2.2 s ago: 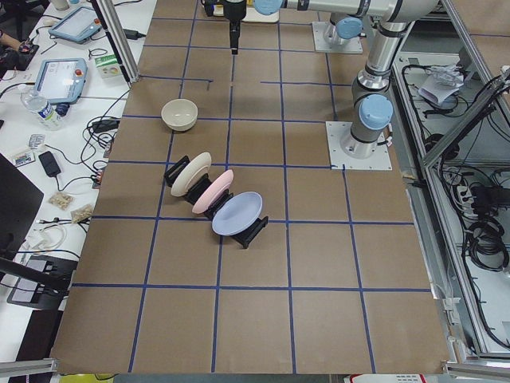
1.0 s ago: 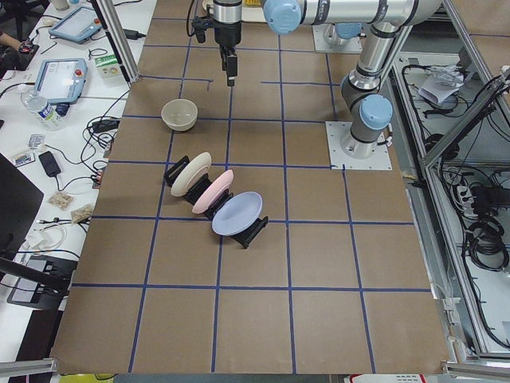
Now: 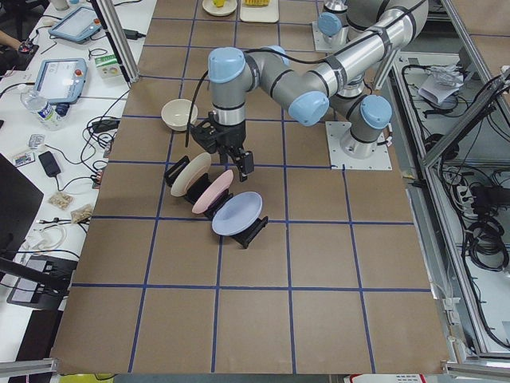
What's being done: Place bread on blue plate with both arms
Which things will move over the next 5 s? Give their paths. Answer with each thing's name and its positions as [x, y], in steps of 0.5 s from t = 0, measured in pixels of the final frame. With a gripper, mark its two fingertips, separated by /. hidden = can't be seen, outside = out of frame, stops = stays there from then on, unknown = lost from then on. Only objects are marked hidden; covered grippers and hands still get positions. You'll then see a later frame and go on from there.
blue plate: [237, 213] [237, 213] [237, 213] [237, 213] [236, 214] [235, 216] [234, 218] [238, 211] [254, 183] [270, 154] [272, 130]
robot's left gripper: [243, 181]/[225, 166] [248, 213]/[228, 198] [252, 224]/[234, 210] [261, 234]/[243, 221] [257, 232]/[246, 224] [256, 231]/[246, 225] [252, 228]/[250, 227] [252, 227]/[252, 227] [261, 221]/[261, 221] [290, 178]/[290, 178] [271, 134]/[271, 134]
robot's right gripper: outside outside outside outside [254, 6]/outside [255, 8]/[257, 0] [255, 5]/[256, 3] outside outside outside outside

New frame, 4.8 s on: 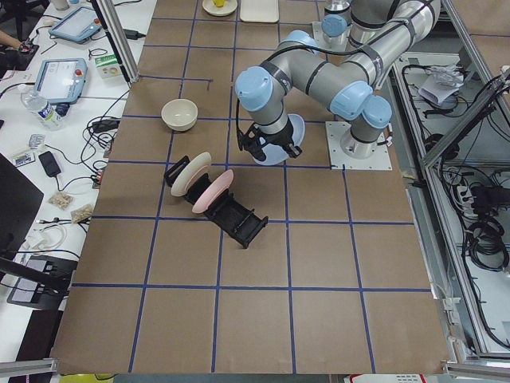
blue plate: [279, 140] [264, 119] [250, 99] [235, 78] [232, 78] stops
yellow ridged bread: hidden hidden hidden hidden hidden [233, 33] hidden hidden hidden [236, 76] [235, 75]
robot's left gripper: [292, 155]/[292, 155] [245, 111]/[245, 111] [228, 87]/[228, 87] [237, 91]/[237, 91] [233, 94]/[233, 94] [228, 101]/[227, 92] [223, 96]/[220, 80] [228, 77]/[226, 61] [243, 64]/[240, 49] [248, 60]/[247, 45] [235, 59]/[238, 44]
robot's right gripper: outside outside outside outside [233, 14]/[233, 13] [232, 38]/[233, 37] [234, 58]/[235, 57] [230, 72]/[230, 71] [233, 79]/[234, 78] [233, 83]/[236, 78] [228, 72]/[233, 63]

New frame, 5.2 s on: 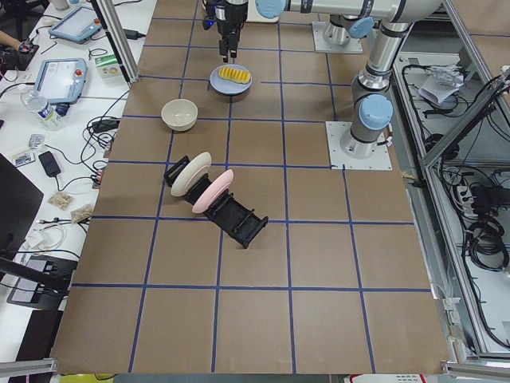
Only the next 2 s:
robot's right gripper: [226, 65]/[232, 56] [229, 27]/[235, 19] outside outside outside

